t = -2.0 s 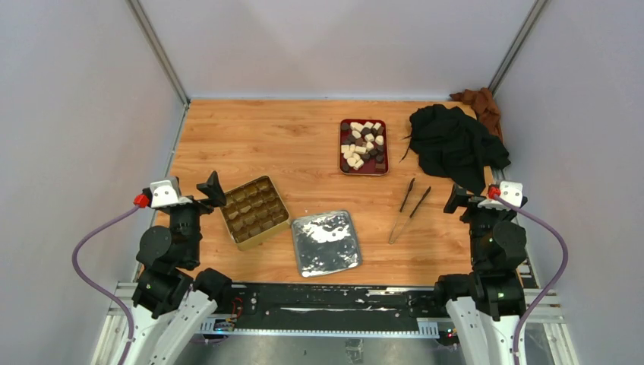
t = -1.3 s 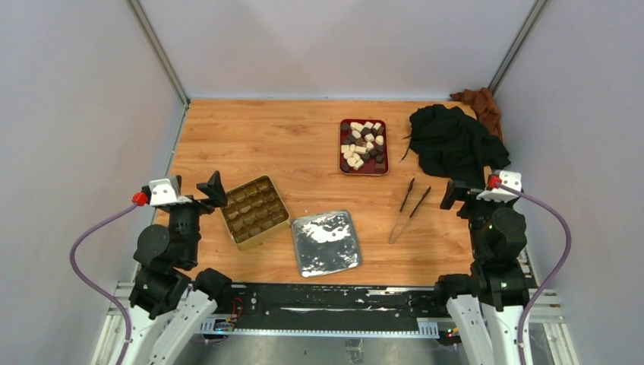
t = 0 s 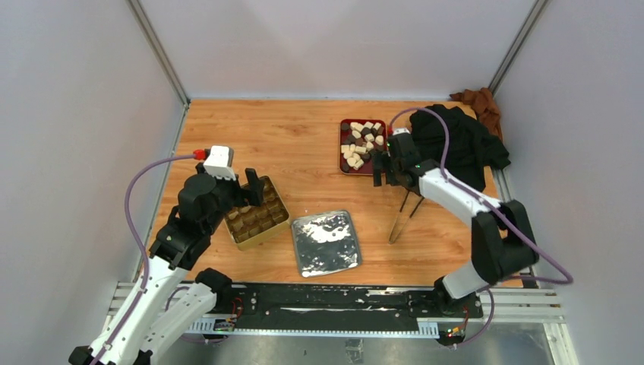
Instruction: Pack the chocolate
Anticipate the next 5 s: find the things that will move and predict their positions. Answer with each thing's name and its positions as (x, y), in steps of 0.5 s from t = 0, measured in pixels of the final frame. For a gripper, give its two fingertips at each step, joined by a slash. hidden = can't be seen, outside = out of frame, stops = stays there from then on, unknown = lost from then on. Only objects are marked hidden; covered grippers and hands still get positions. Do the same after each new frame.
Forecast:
red tray of chocolates: (363, 147) (363, 147) (364, 150) (367, 168) stops
gold compartment box: (256, 212) (256, 212) (256, 212) (256, 212) (256, 212) (256, 212) (270, 201) (286, 190) (292, 189) stops
white chocolate piece: (358, 164) (358, 164) (359, 167) (362, 187) stops
robot's left gripper: (232, 176)/(264, 179) (229, 177)/(261, 180) (230, 177)/(262, 181) (227, 177)/(259, 180) (215, 197)/(246, 187) (218, 220)/(243, 203) (239, 211)/(260, 193) (258, 198)/(277, 182) (268, 197)/(289, 185) (248, 182)/(274, 174) (235, 172)/(264, 172)
robot's right gripper: (379, 178)/(405, 176) (369, 163)/(394, 158) (370, 174)/(395, 167) (380, 193)/(405, 184) (381, 189)/(409, 181) (382, 196)/(410, 190) (383, 201)/(410, 196) (393, 203)/(421, 203) (410, 206)/(437, 212) (410, 212)/(433, 217) (412, 208)/(423, 210)

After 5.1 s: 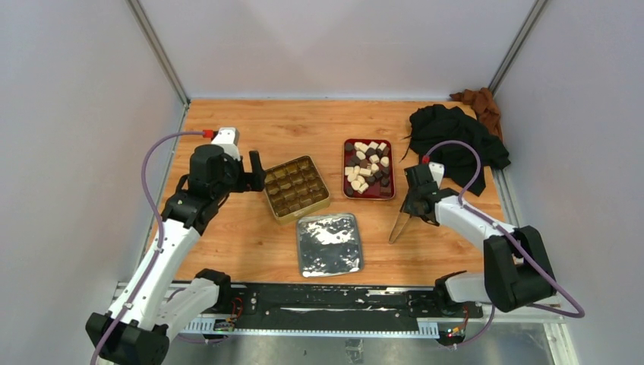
black-tipped metal tongs: (409, 210) (409, 211) (406, 210) (388, 206) (365, 199) (355, 196) (346, 192) stops
robot's left gripper: (235, 172)/(265, 173) (243, 175)/(272, 179) (263, 179)/(288, 182) (284, 183)/(303, 180) (304, 183)/(321, 179) (319, 186)/(334, 181) (325, 186)/(337, 180) (334, 182)/(336, 179) (332, 185)/(334, 181) stops
robot's right gripper: (412, 208)/(421, 211) (413, 210)/(414, 210) (416, 208)/(416, 208) (391, 195)/(391, 195) (368, 191)/(368, 191) (357, 192)/(357, 192) (351, 190)/(351, 190) (348, 189)/(348, 189) (342, 189)/(350, 187) (339, 198)/(362, 188) (339, 207)/(360, 196)

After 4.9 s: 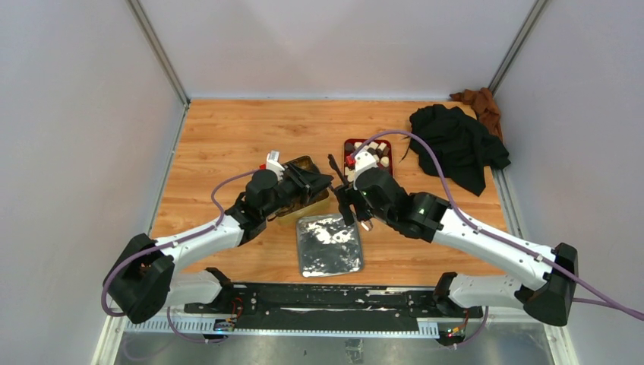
black-tipped metal tongs: (346, 194) (347, 194) (347, 194) (347, 195) (346, 196) (350, 196) (361, 194) (368, 194) (374, 195) (380, 196) (380, 195)
robot's left gripper: (330, 181)/(332, 177) (330, 183)/(331, 178) (331, 183)/(332, 178) (332, 184)/(333, 178) (333, 184)/(334, 178) (312, 184)/(315, 174) (256, 166)/(277, 160) (221, 162)/(256, 162) (211, 169)/(247, 168) stops
robot's right gripper: (340, 208)/(362, 196) (338, 209)/(356, 198) (339, 207)/(353, 199) (344, 205)/(350, 201) (345, 205)/(351, 201) (348, 205)/(355, 200) (361, 203)/(369, 200) (379, 210)/(386, 207) (385, 214)/(393, 211) (382, 213)/(390, 210) (381, 211)/(389, 207)

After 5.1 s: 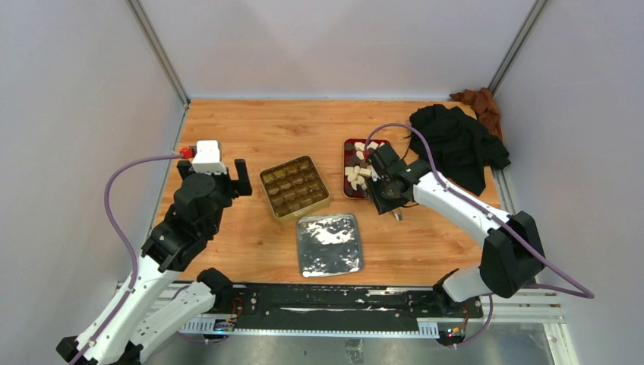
black-tipped metal tongs: (379, 195) (378, 197) (377, 199) (378, 200) (374, 195) (367, 187) (359, 179) (330, 180) (304, 180) (297, 182) (295, 182)
white chocolate piece: (363, 186) (363, 186) (362, 186) (362, 186) hidden hidden hidden (305, 165) (280, 168) (273, 171) (270, 172)
robot's right gripper: (380, 211)/(389, 207) (380, 210)/(388, 207) (378, 211)/(387, 208) (379, 212)/(387, 208) (380, 211)/(386, 208) (381, 204)/(387, 202) (364, 188)/(369, 185) (334, 189)/(339, 185) (309, 189)/(313, 185) (298, 190)/(302, 186) (295, 190)/(299, 186)

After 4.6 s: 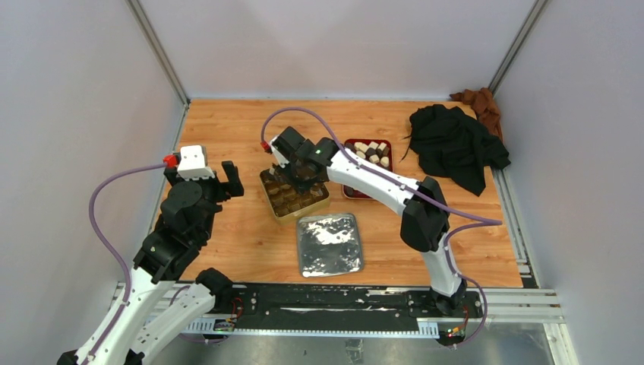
black-tipped metal tongs: (296, 182) (294, 182) (293, 183) (293, 184) (293, 183) (293, 180) (325, 184) (360, 187) (382, 190) stops
robot's right gripper: (298, 190)/(301, 186) (295, 191)/(299, 187) (294, 192)/(298, 188) (293, 193)/(298, 187) (292, 193)/(298, 187) (295, 189)/(301, 183) (325, 193)/(331, 187) (361, 194)/(368, 189) (386, 203)/(394, 199) stops

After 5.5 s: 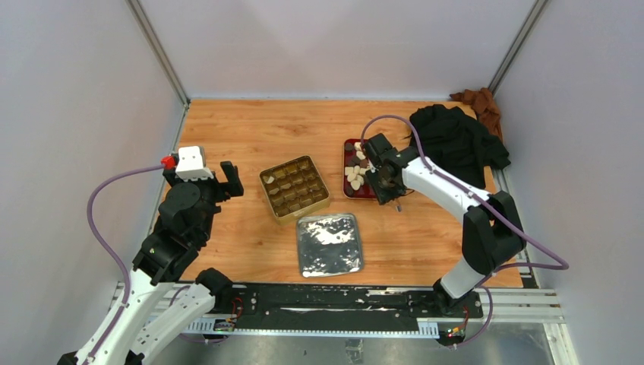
robot's right gripper: (384, 202)/(392, 199) (385, 200)/(390, 198) (387, 198)/(393, 196) (386, 201)/(393, 198) (384, 201)/(392, 197) (382, 198)/(390, 194) (382, 197)/(389, 194) (384, 195)/(390, 192) (386, 194)/(390, 192) (384, 194)/(389, 192) (374, 183)/(378, 180)

